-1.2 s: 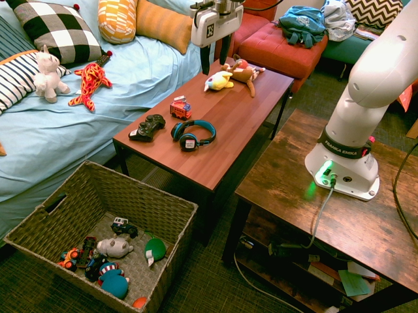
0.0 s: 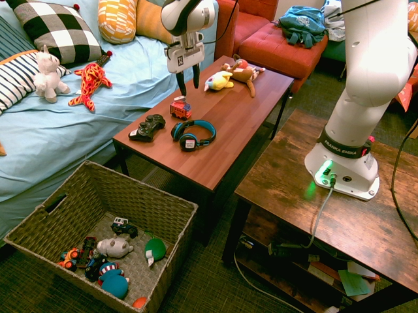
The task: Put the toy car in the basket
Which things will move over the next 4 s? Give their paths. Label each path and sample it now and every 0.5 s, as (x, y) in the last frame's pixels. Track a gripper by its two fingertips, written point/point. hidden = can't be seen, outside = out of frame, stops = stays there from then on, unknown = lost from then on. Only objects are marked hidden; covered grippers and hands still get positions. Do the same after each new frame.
red toy fire truck: (180, 109) (181, 109) (181, 109) (176, 105) (172, 101) (155, 110) (124, 148) (149, 200) (167, 238)
robot gripper: (184, 96)/(197, 88) (181, 107)/(193, 97) (178, 117)/(189, 106) (176, 115)/(185, 101) (174, 112)/(180, 97) (160, 123)/(164, 106) (125, 155)/(131, 136) (123, 153)/(131, 134) (122, 152)/(132, 132)

